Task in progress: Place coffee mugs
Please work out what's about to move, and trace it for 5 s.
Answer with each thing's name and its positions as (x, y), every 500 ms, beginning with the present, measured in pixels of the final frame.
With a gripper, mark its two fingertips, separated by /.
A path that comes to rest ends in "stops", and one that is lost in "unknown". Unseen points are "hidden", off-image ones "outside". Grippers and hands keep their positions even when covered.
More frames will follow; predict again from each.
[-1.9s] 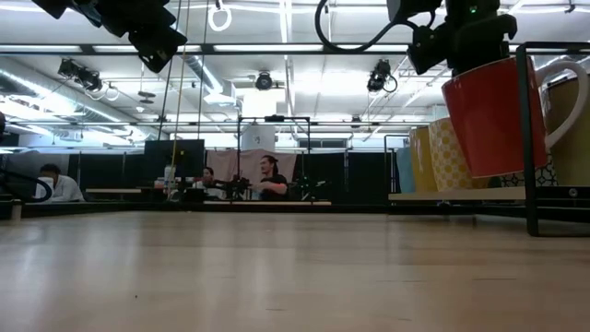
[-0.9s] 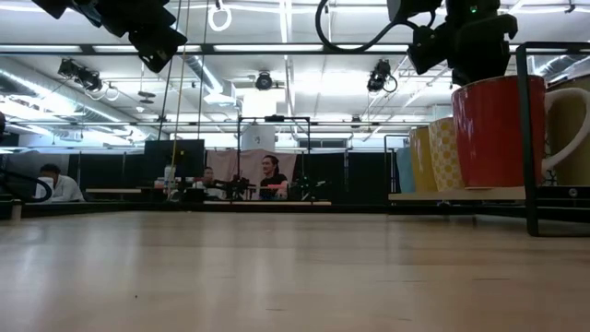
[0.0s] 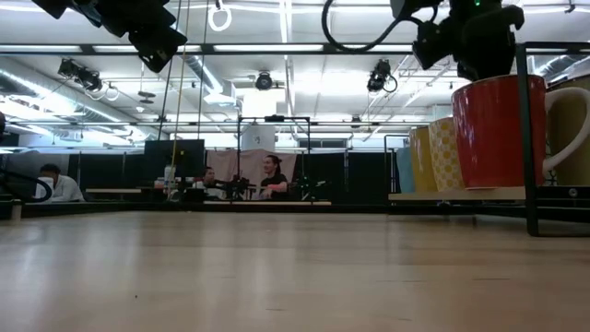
red mug with white handle: (506, 132) (506, 132) (506, 132) (509, 132) (514, 132) (518, 132) stops
robot's right gripper: (498, 110)/(495, 112) (475, 72)/(474, 78) (381, 49)/(382, 60) (428, 94)/(426, 102) (459, 103)/(455, 109) (419, 91)/(418, 100) outside/(362, 11) outside outside outside outside/(482, 10)

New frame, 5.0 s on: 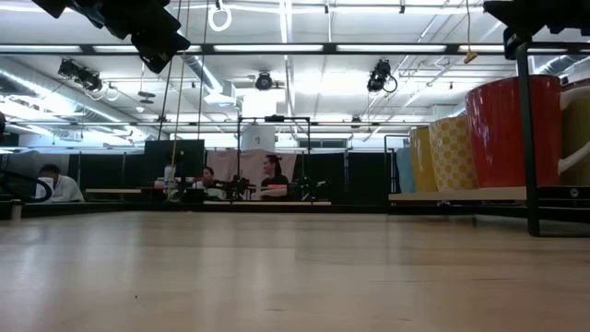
robot's left gripper: (188, 46)/(179, 30) (188, 46)/(179, 30) (188, 46)/(179, 30) (188, 46)/(179, 30) (188, 46)/(179, 30) outside outside outside (123, 30)/(100, 14) (126, 67)/(104, 55) (128, 68)/(108, 54)
robot's right gripper: outside/(482, 10) (475, 24)/(465, 37) (459, 64)/(453, 74) (458, 71)/(452, 80) stops

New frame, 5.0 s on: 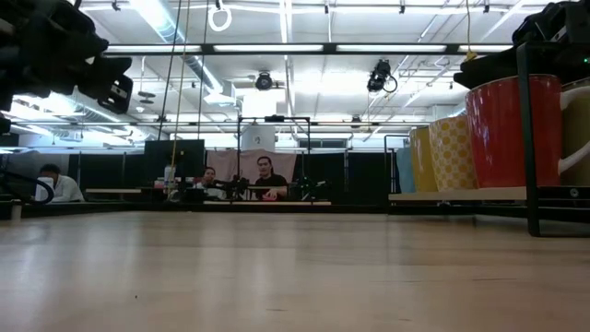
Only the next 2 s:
robot's left gripper: (128, 68)/(108, 54) (128, 62)/(107, 48) (117, 37)/(92, 21) (106, 30)/(78, 13) (106, 30)/(78, 13)

